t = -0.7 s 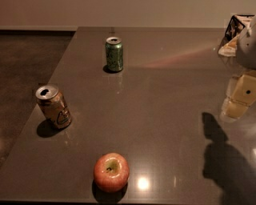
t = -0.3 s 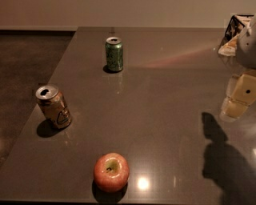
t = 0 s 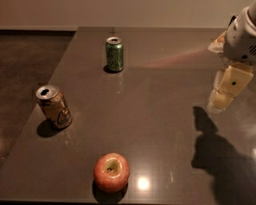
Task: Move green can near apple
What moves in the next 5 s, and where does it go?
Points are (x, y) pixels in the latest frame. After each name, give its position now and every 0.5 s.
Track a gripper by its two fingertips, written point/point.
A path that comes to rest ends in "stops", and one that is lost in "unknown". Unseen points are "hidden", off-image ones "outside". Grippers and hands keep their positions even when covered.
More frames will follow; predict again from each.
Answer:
green soda can: (114, 54) (114, 54) (114, 54) (114, 54) (114, 54) (114, 54) (114, 54) (113, 55) (112, 57) (112, 60) (109, 67)
robot gripper: (213, 111)/(210, 48) (181, 97)/(186, 44) (156, 86)/(166, 42) (133, 77)/(148, 42) (116, 72)/(132, 40) (108, 69)/(126, 40) (104, 66)/(121, 40) (102, 61)/(115, 43) (104, 60)/(112, 48) (105, 63)/(112, 50) (102, 71)/(108, 57)

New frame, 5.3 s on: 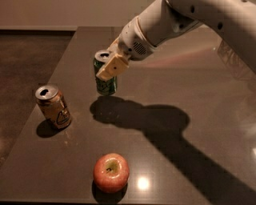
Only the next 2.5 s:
green soda can: (105, 72) (100, 82) (94, 92) (90, 98) (86, 102) (88, 105)
robot gripper: (100, 77)/(105, 62) (94, 88)/(100, 70) (89, 99)/(94, 79) (84, 106)/(90, 84) (80, 109)/(86, 88) (83, 123)/(88, 76)

